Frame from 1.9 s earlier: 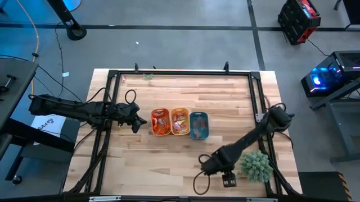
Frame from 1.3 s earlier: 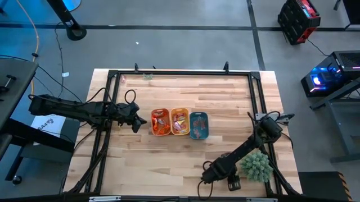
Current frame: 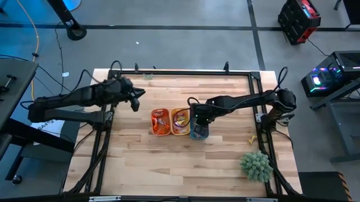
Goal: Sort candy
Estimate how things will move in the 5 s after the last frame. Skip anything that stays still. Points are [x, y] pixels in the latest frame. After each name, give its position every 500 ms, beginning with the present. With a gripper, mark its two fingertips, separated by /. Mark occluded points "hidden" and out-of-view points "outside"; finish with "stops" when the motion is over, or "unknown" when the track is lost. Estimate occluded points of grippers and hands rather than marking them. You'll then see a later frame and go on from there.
green wrapped candy: [148, 76] [148, 76] hidden hidden hidden hidden [192, 120] [195, 128] [196, 133] stops
robot's left gripper: [144, 90]/[145, 91] [144, 74]/[149, 78] [145, 72]/[150, 77] [144, 77]/[148, 82] [146, 84]/[146, 85] [155, 81]/[155, 81] [187, 111]/[187, 111] [195, 122]/[195, 124] [159, 89]/[163, 94] [126, 77]/[133, 76] [125, 74]/[131, 72]
robot's right gripper: [199, 123]/[200, 121] [194, 121]/[197, 115] [185, 119]/[189, 112] [184, 115]/[188, 109] [182, 115]/[186, 109] [191, 108]/[195, 101] [209, 92]/[215, 85] [208, 96]/[214, 90] [209, 96]/[214, 90] [207, 93]/[212, 87] [207, 93]/[212, 87]

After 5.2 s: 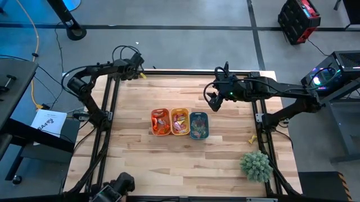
robot's left gripper: [128, 77]/[133, 76] [121, 79]/[125, 82] [119, 80]/[123, 82] [127, 80]/[129, 81] [139, 80]/[139, 80] [175, 104]/[175, 104] [201, 126]/[202, 127] [185, 115]/[187, 121] [156, 114]/[157, 115] [146, 114]/[146, 114] [146, 114]/[146, 114]
robot's right gripper: [207, 94]/[213, 87] [210, 91]/[214, 84] [209, 92]/[214, 85] [209, 84]/[215, 78] [209, 85]/[214, 79] [215, 85]/[220, 79] [216, 91]/[220, 84] [218, 93]/[222, 86] [226, 93]/[231, 90] [233, 118]/[233, 118] [211, 117]/[211, 117]

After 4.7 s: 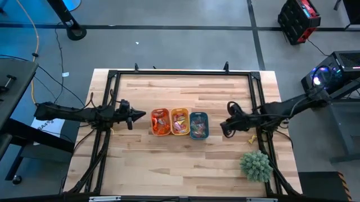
yellow wrapped candy: [253, 139] [253, 139] [253, 139] [253, 139] [253, 139] hidden hidden hidden hidden hidden [182, 120]
robot's right gripper: [222, 124]/[222, 124] [214, 122]/[214, 122] [247, 136]/[247, 136] [251, 143]/[253, 141] [253, 146]/[255, 140] [245, 142]/[245, 138] [235, 138]/[235, 138] [193, 131]/[193, 131] [177, 121]/[178, 118] [189, 126]/[190, 121] [209, 117]/[212, 113]

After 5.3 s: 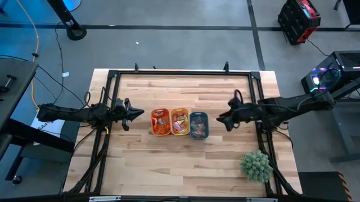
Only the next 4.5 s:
robot's right gripper: [216, 118]/[219, 116] [214, 114]/[214, 114] [216, 111]/[216, 111] [217, 117]/[217, 117] [223, 117]/[223, 117] [228, 110]/[228, 110] stops

